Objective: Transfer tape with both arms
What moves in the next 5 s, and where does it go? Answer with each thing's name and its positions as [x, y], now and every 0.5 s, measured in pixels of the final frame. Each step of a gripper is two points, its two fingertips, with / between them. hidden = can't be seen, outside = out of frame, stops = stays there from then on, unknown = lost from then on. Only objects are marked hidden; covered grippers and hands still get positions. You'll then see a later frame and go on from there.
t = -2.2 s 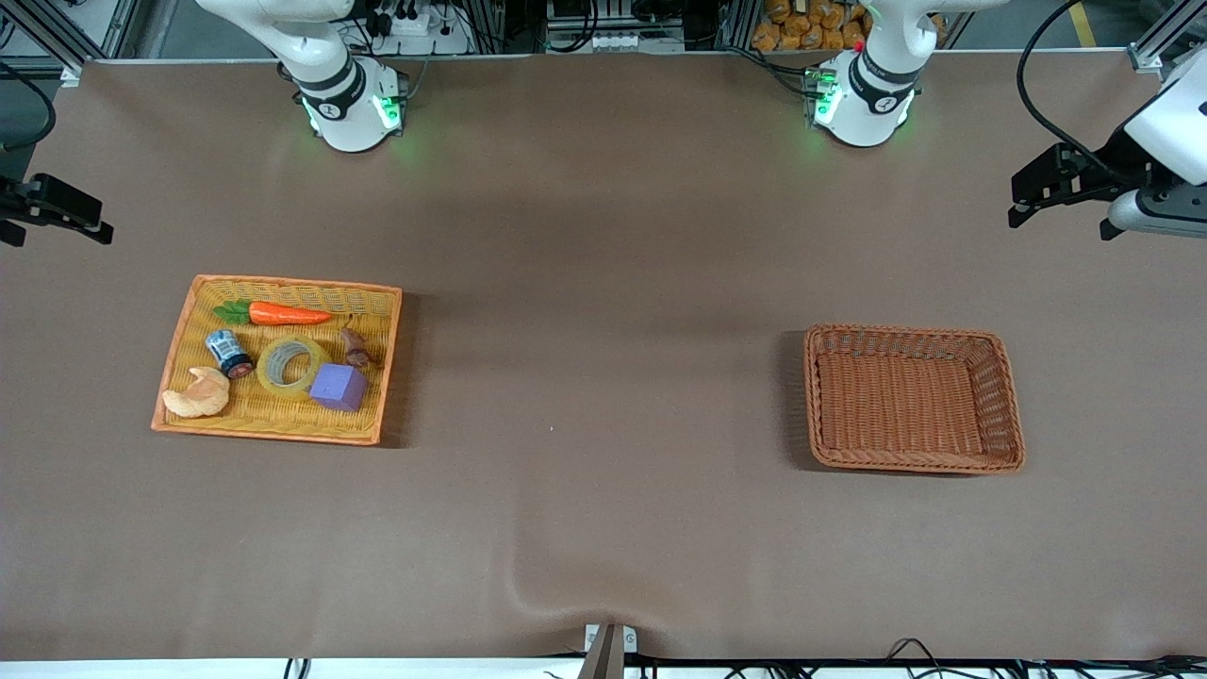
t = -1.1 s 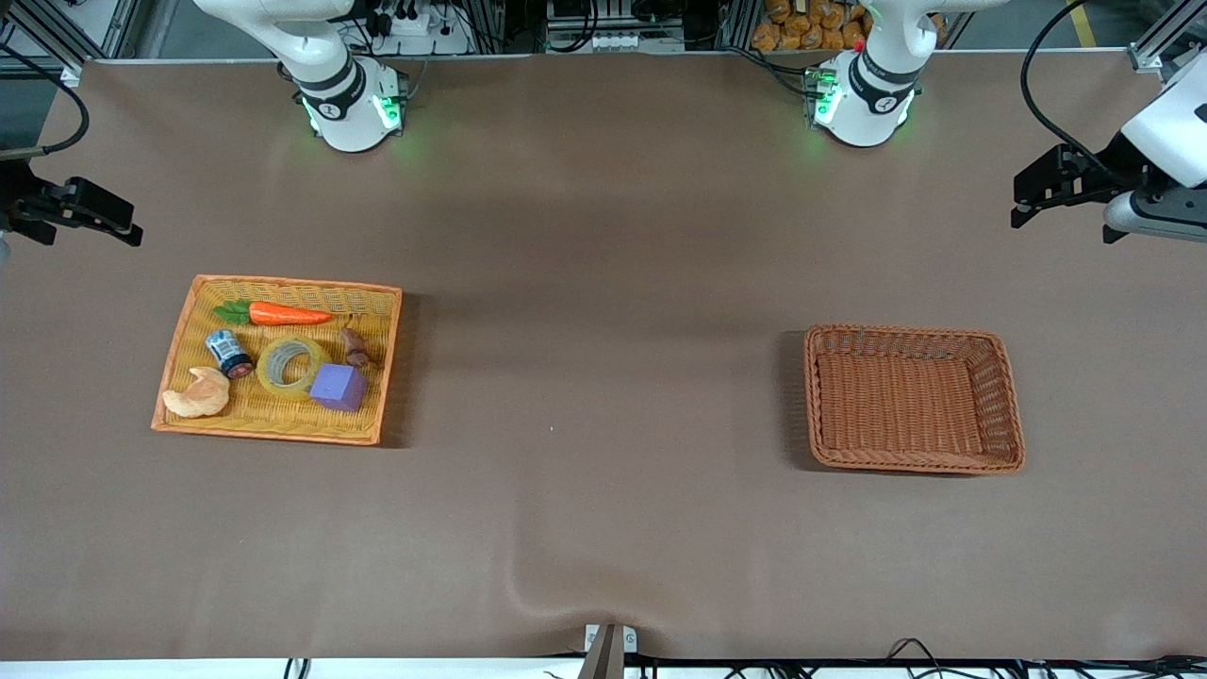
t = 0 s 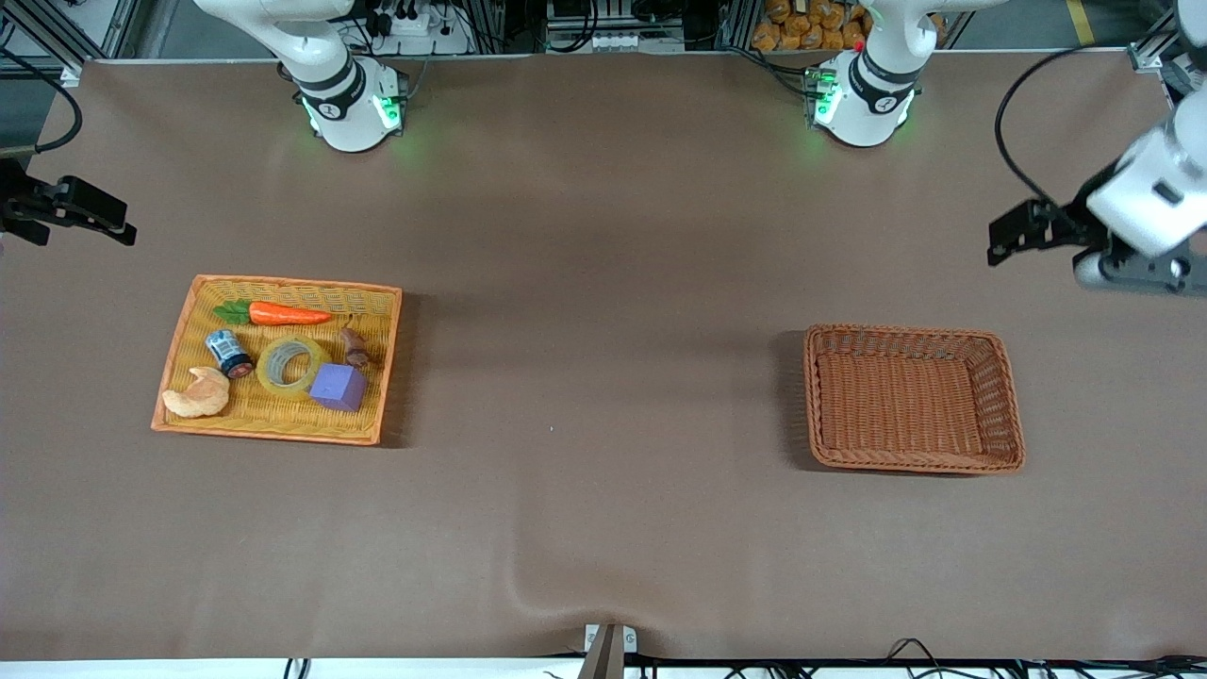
robot's left gripper: [992, 262]/[1070, 269] [975, 306]/[1046, 307] [964, 312]/[1033, 314] [949, 322]/[1017, 324] [943, 326]/[1011, 328] [943, 327]/[1011, 329] [947, 328]/[1015, 329] [986, 333]/[1054, 331] [999, 334]/[1067, 330] [1048, 331]/[1118, 322] [1101, 317]/[1169, 299]
robot's right gripper: [50, 238]/[130, 238] [32, 237]/[113, 237] [111, 273]/[183, 268] [223, 341]/[279, 322] [270, 356]/[317, 331] [285, 364]/[327, 336] [293, 363]/[334, 335] [295, 365]/[334, 333] [286, 366]/[323, 333] [306, 356]/[319, 344] [307, 355]/[316, 346]

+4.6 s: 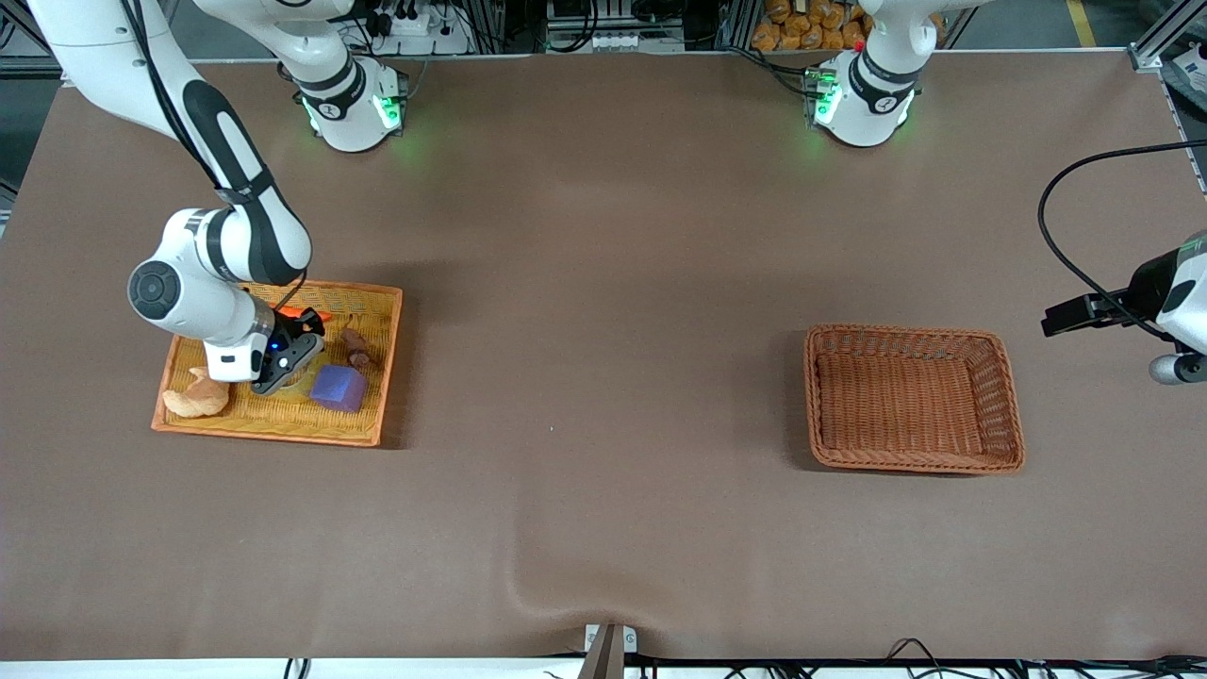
yellow tape roll: [290, 368] [301, 373] [408, 346] [558, 351] [600, 350] [622, 346] stops
robot's left gripper: [1049, 329]/[1120, 320] [1108, 315]/[1176, 296] [1111, 309]/[1173, 281] [1157, 300]/outside [1198, 290]/outside [1198, 289]/outside [1199, 287]/outside [1198, 287]/outside [1185, 290]/outside [1102, 305]/[1170, 280] [889, 317]/[958, 314]
robot's right gripper: [307, 355]/[317, 346] [306, 353]/[315, 344] [404, 323]/[416, 314] [587, 334]/[600, 329] [648, 337]/[660, 334] [641, 346]/[663, 340] [608, 356]/[660, 345] [492, 371]/[555, 365] [300, 357]/[370, 352] [131, 308]/[204, 297] [11, 258]/[87, 250]

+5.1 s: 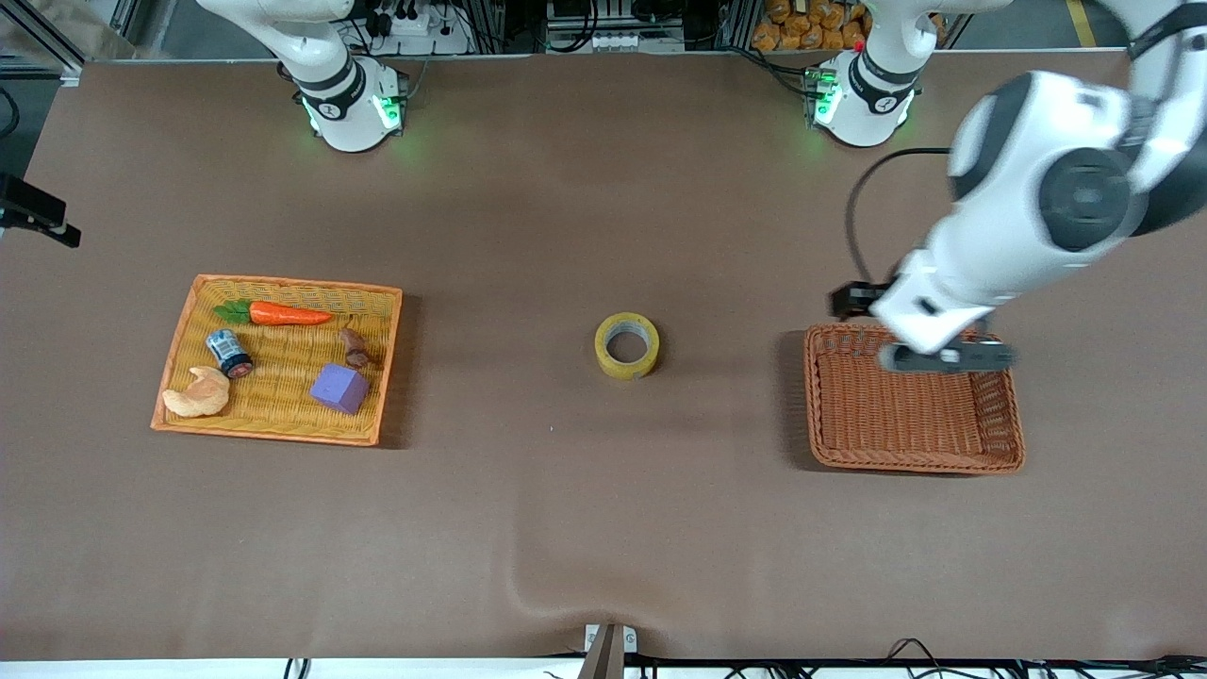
yellow tape roll: [626, 345] [626, 345] [626, 345] [627, 346] [630, 350] [633, 354] [667, 359] [762, 368] [858, 377] [919, 383] [917, 382]
robot's left gripper: [844, 315]/[911, 314] [687, 327]/[746, 327] [631, 345]/[683, 338] [624, 331]/[671, 324] [633, 333]/[670, 328] [650, 343]/[662, 340] [684, 344]/[695, 338] [842, 369]/[854, 360] [939, 369]/[949, 360] [920, 370]/[933, 360] [939, 403]/[979, 370]
robot's right gripper: outside/[76, 241] [21, 237]/[99, 233] stops

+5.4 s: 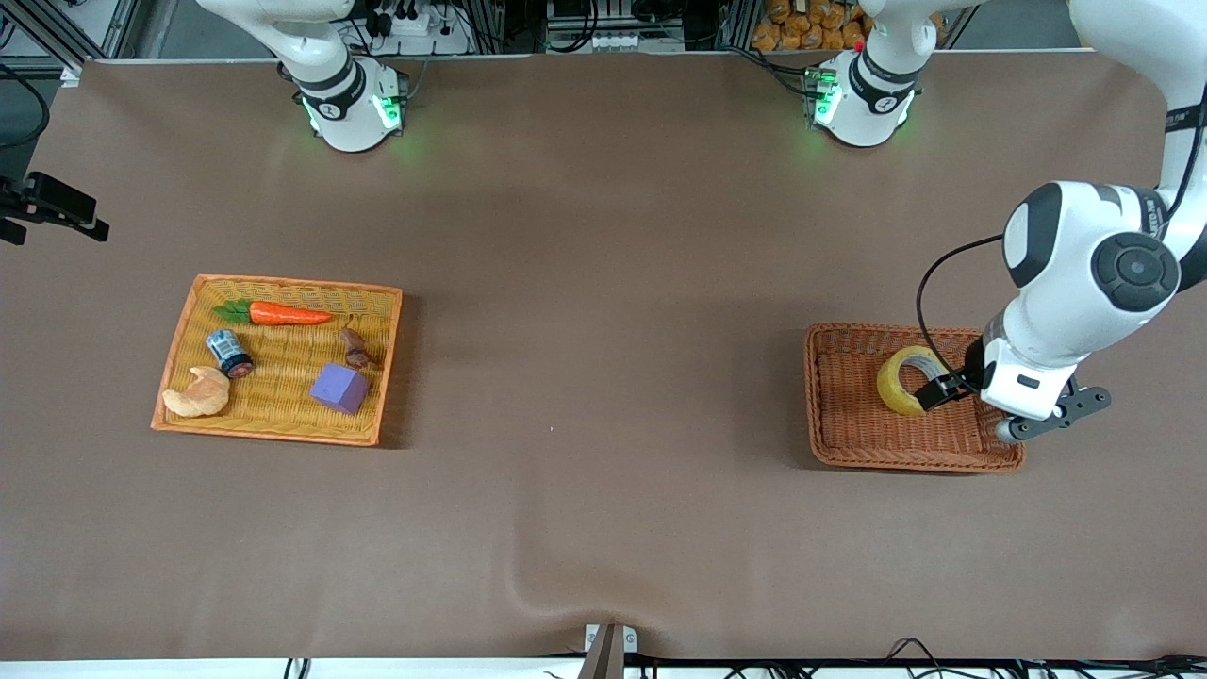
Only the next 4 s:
robot's left gripper: [928, 405]/[982, 384] [925, 375]/[991, 370] [955, 322]/[1031, 321] [977, 237]/[1059, 243] [991, 213]/[1076, 220] [1009, 214]/[1092, 220] [1004, 218]/[1086, 224] [1003, 226]/[1084, 232] [1009, 226]/[1091, 231]

